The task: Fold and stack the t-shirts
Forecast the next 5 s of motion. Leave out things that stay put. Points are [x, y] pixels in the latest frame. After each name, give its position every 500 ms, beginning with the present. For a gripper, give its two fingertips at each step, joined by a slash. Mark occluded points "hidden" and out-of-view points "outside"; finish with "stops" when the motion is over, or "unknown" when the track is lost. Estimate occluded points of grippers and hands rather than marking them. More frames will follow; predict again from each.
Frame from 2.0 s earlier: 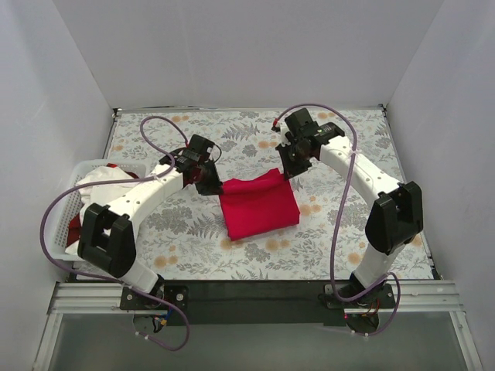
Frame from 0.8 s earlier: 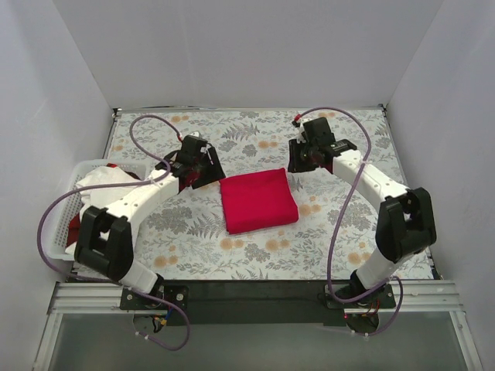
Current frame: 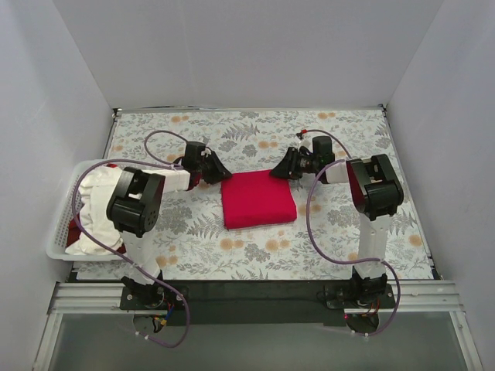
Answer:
folded red t-shirt: [258, 199] [258, 198] [257, 197] [258, 198] [258, 198] [258, 198] [258, 199] [258, 199] [258, 199] [259, 193] [224, 170]
robot's left gripper: [228, 177]/[231, 175] [228, 173]/[236, 168] [236, 227]/[239, 225] [229, 223]/[234, 219] [217, 215]/[225, 209] [228, 209]/[235, 205] [232, 218]/[236, 216] [214, 215]/[231, 206] [218, 218]/[230, 212] [227, 202]/[229, 202] [186, 157]/[188, 157]
robot's right gripper: [270, 173]/[274, 174] [274, 170]/[278, 171] [280, 209]/[283, 211] [280, 203]/[283, 204] [245, 214]/[249, 216] [249, 202]/[252, 203] [268, 211]/[271, 213] [280, 189]/[289, 189] [300, 198]/[316, 196] [302, 203]/[318, 200] [301, 202]/[316, 199]

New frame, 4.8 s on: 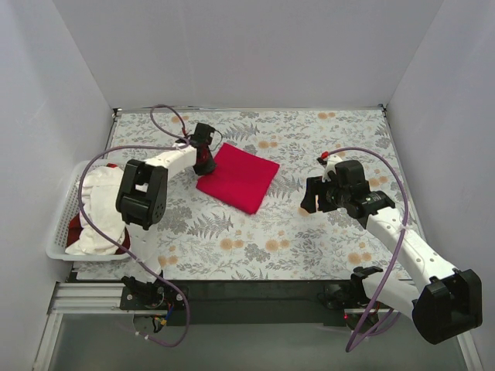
folded red t-shirt: [238, 178] [196, 155] [164, 143] [146, 141] [140, 140] [140, 140] [137, 140] [134, 140] [133, 139] stops
robot's left gripper: [207, 173]/[209, 173] [161, 145]/[163, 144] [129, 143]/[131, 143] [108, 140]/[110, 140] [103, 141]/[109, 139] [107, 132]/[122, 124] [150, 130]/[168, 127] [156, 145]/[166, 144] [155, 143]/[158, 143] [153, 143]/[156, 143] [146, 144]/[159, 143]
robot's right gripper: [301, 204]/[317, 201] [298, 195]/[314, 192] [295, 192]/[311, 190] [294, 191]/[309, 189] [294, 191]/[309, 189] [296, 187]/[312, 184] [300, 190]/[316, 187] [299, 192]/[315, 189] stops

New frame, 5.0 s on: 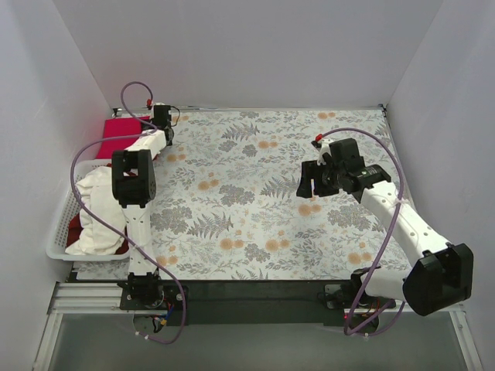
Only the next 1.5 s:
robot's left gripper: [146, 144]/[160, 143] [150, 123]/[171, 114] [119, 179]/[143, 161] [103, 207]/[124, 189]
robot's right gripper: [297, 193]/[313, 191] [318, 180]/[340, 177] [348, 188]/[378, 189] [354, 196]/[385, 197]

